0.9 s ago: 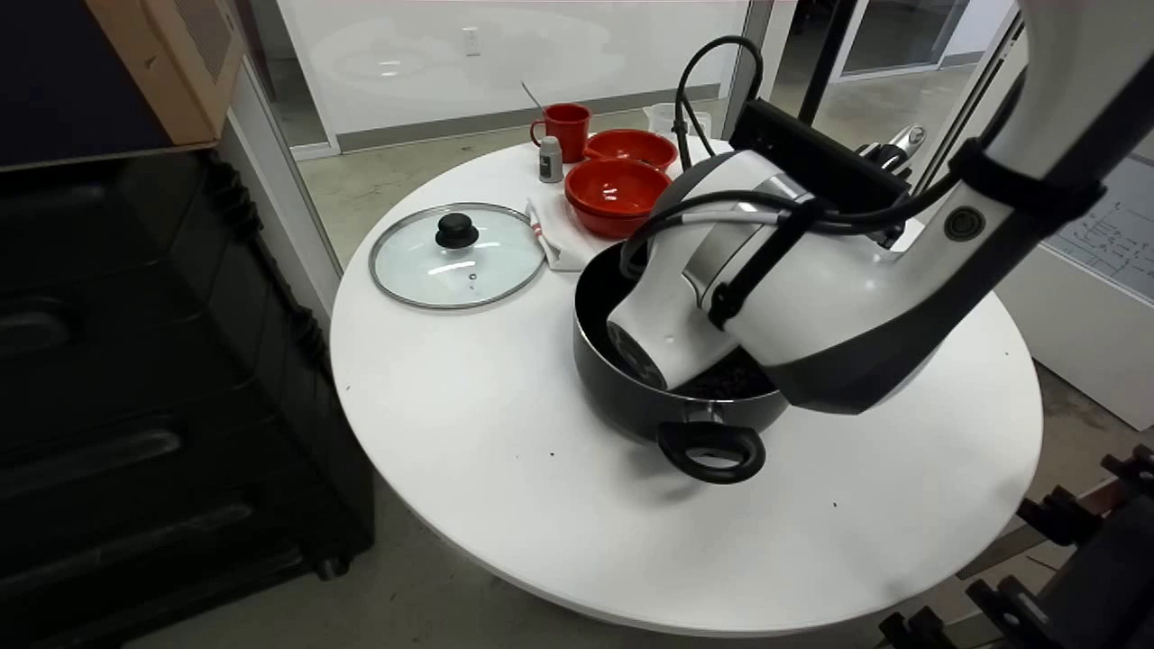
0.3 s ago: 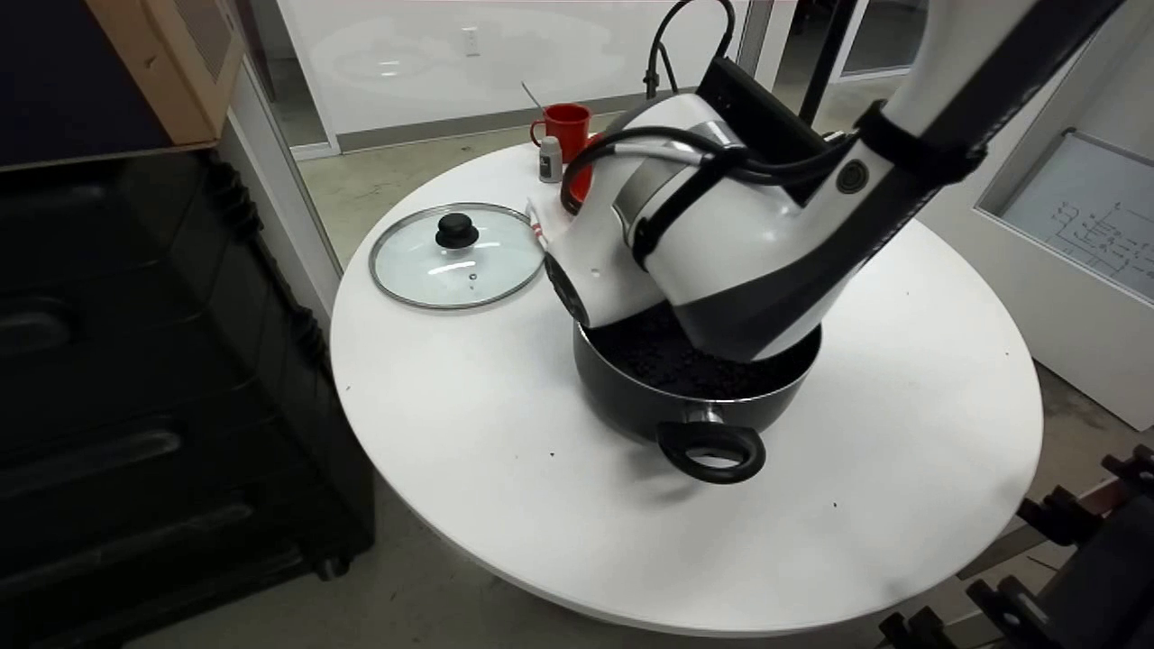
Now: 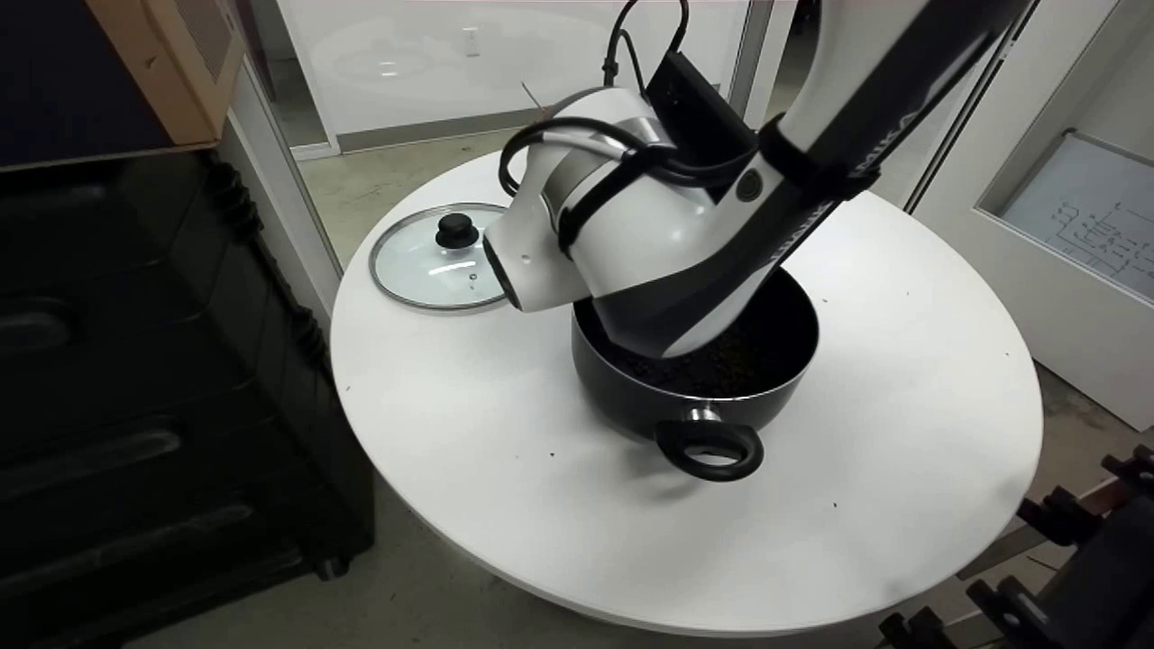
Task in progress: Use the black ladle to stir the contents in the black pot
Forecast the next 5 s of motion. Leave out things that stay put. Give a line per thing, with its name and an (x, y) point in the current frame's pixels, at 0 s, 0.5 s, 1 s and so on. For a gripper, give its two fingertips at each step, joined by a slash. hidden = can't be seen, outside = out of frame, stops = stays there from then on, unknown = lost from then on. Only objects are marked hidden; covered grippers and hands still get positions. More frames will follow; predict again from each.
black ladle: hidden (676, 256) (757, 256) hidden hidden hidden (695, 220) (730, 190) (754, 150) (769, 106) (790, 113)
black pot: (694, 341) (674, 333) (673, 332) (675, 332) (676, 332) (674, 331) stops
gripper: (795, 142)/(813, 162) (773, 180)/(792, 199) (836, 168)/(859, 186) (871, 137)/(891, 155) (819, 131)/(836, 151) (778, 139)/(795, 161) (776, 107)/(792, 133) (816, 56)/(828, 87) (842, 40)/(858, 69) outside/(879, 25) (914, 67)/(926, 87)

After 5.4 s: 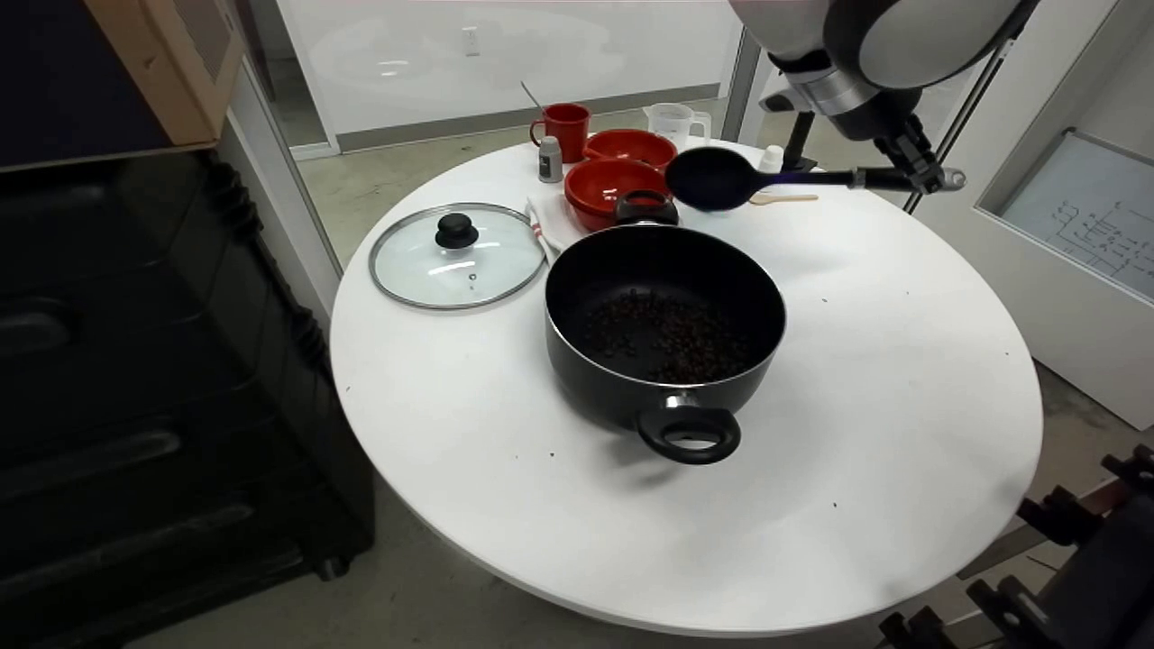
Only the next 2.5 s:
black ladle: (811, 180) (833, 217) (855, 254) (795, 250) (800, 256) (824, 265)
gripper: (919, 168)/(931, 185) (940, 223)/(949, 234) (960, 247)/(963, 251) (879, 268)/(874, 269) (881, 294)/(874, 298) (913, 306)/(907, 315)

